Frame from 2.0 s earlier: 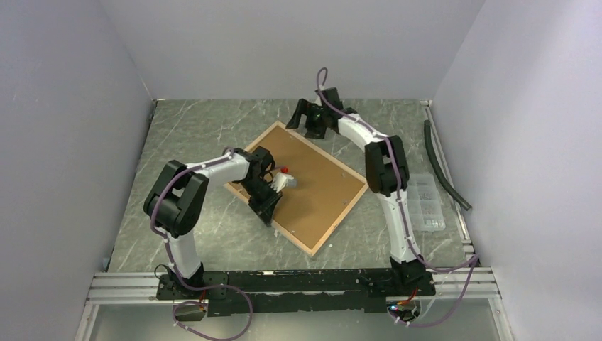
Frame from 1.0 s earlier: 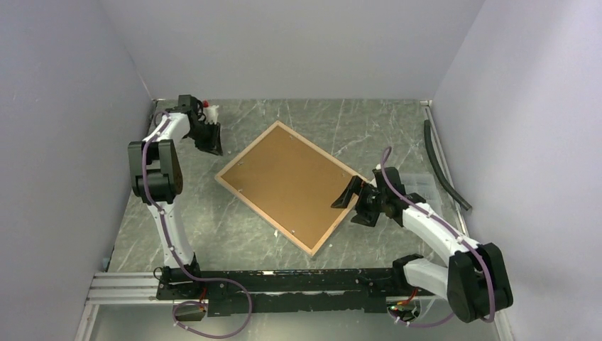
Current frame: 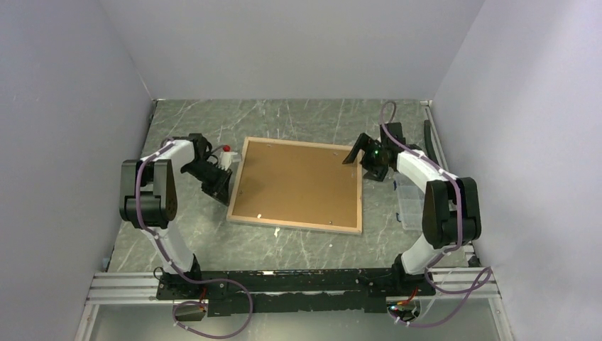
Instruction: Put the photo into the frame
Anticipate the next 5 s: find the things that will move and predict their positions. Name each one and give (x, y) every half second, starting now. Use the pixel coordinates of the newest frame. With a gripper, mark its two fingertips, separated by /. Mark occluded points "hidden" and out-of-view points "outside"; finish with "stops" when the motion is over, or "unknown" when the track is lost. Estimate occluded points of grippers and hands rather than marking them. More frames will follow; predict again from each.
robot's left gripper: (227, 203)/(228, 204) (229, 190)/(233, 190) (233, 193)/(234, 193) stops
robot's right gripper: (344, 163)/(364, 176) (285, 167)/(306, 173) (240, 187)/(258, 192) (233, 187)/(249, 192) (228, 188)/(244, 193) stops

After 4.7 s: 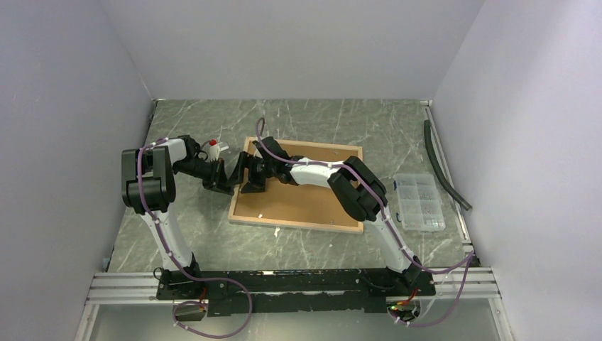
robot's left gripper: (234, 193)/(234, 193) (234, 193)/(234, 193) (232, 191)/(232, 190) (233, 193)/(234, 193) (233, 195)/(234, 194) (227, 193)/(228, 193) (233, 209)/(234, 210) (241, 221)/(242, 222) (245, 226)/(247, 232) (213, 148)/(219, 150) (224, 159)/(227, 159)
robot's right gripper: (226, 186)/(240, 192) (227, 185)/(240, 192) (232, 184)/(248, 192) (229, 187)/(244, 195) (227, 183)/(241, 192) (265, 163)/(284, 174) (356, 153)/(374, 169) (334, 134)/(350, 149) (327, 130)/(346, 143) (325, 168)/(346, 179) (315, 211)/(336, 222)

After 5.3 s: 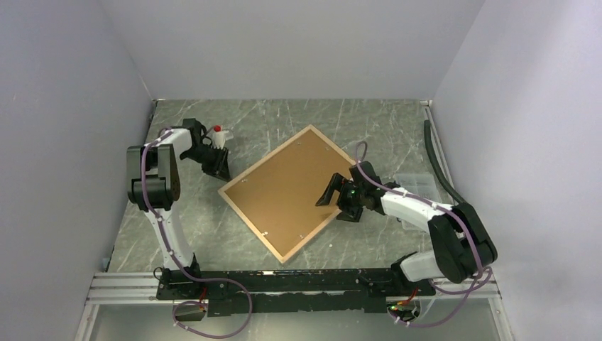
wooden picture frame: (294, 188) (304, 188) stops
robot's left gripper: (229, 180)/(231, 181) (240, 199)/(243, 200) (238, 196)/(241, 196) (241, 202)/(242, 202) (240, 202)/(243, 202) (241, 204)/(243, 204) (243, 206)/(245, 206) (243, 205)/(244, 205) (243, 205)/(244, 205) (241, 200)/(242, 200) (236, 204)/(238, 204)
robot's right gripper: (317, 203)/(337, 216) (336, 180)/(356, 194) (295, 180)/(316, 187) (251, 194)/(270, 201) (244, 192)/(261, 200) (244, 194)/(259, 202) (243, 194)/(258, 201) (242, 193)/(256, 199) (240, 192)/(255, 198) (249, 185)/(270, 193) (353, 164)/(372, 181)

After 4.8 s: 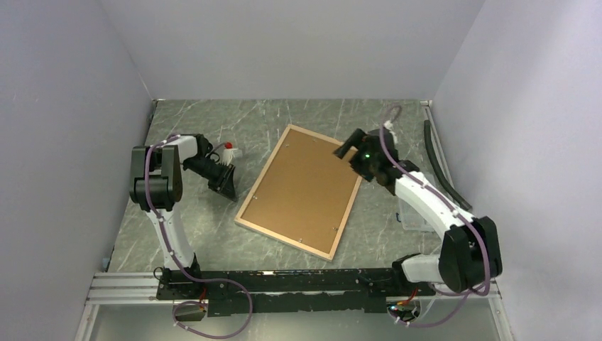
robot's left gripper: (235, 199)/(237, 200) (242, 212)/(243, 214) (258, 234)/(259, 237) (241, 169)/(245, 169) (255, 174)/(258, 172) stops
robot's right gripper: (335, 153)/(354, 169) (347, 177)/(365, 193) (335, 156)/(354, 169) (316, 142)/(337, 153) (277, 147)/(295, 155) (259, 150)/(275, 158) (253, 152)/(268, 161) (251, 152)/(266, 161) (248, 152)/(262, 160) (246, 153)/(260, 160) (249, 146)/(265, 151)

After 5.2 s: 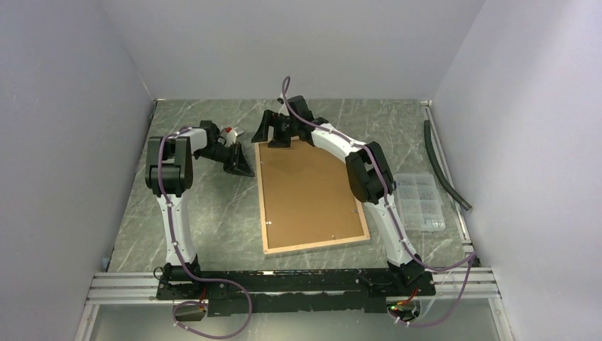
wooden picture frame: (308, 190) (308, 190) (308, 190) (308, 190) (304, 191) (298, 192) (294, 193) (294, 193) (295, 193) (296, 190) (298, 185)
robot's left gripper: (253, 175)/(254, 174) (253, 175)/(254, 174) (253, 175)/(254, 174) (251, 185)/(254, 185) (260, 201)/(262, 202) (260, 211)/(263, 213) (258, 223)/(262, 225) (227, 154)/(234, 156) (224, 159)/(229, 159) (226, 180)/(229, 180) (224, 196)/(228, 195)
robot's right gripper: (252, 142)/(267, 147) (249, 153)/(264, 158) (246, 155)/(261, 159) (311, 124)/(331, 133) (333, 137)/(351, 150) (308, 130)/(326, 140) (282, 134)/(301, 140) (314, 154)/(336, 162) (328, 223)/(350, 233) (335, 201)/(354, 215) (343, 167)/(364, 179)

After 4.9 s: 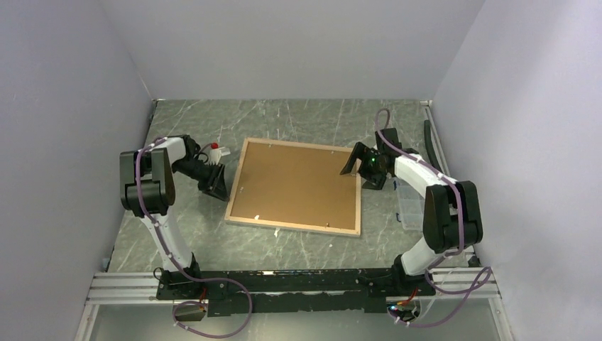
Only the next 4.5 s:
robot's left gripper: (226, 199)/(229, 199) (228, 190)/(231, 189) (233, 191)/(234, 191) (233, 191)/(234, 191) (233, 191)/(234, 191) (234, 191)/(234, 191) (234, 191)/(234, 190) (220, 179)/(227, 177) (204, 173)/(220, 175) (202, 184)/(219, 190)
robot's right gripper: (342, 173)/(362, 186) (288, 171)/(309, 177) (244, 188)/(262, 193) (233, 187)/(250, 192) (230, 184)/(244, 190) (228, 184)/(240, 189) (227, 184)/(240, 189) (259, 184)/(276, 178) (293, 228)/(307, 217) (291, 229)/(300, 219)

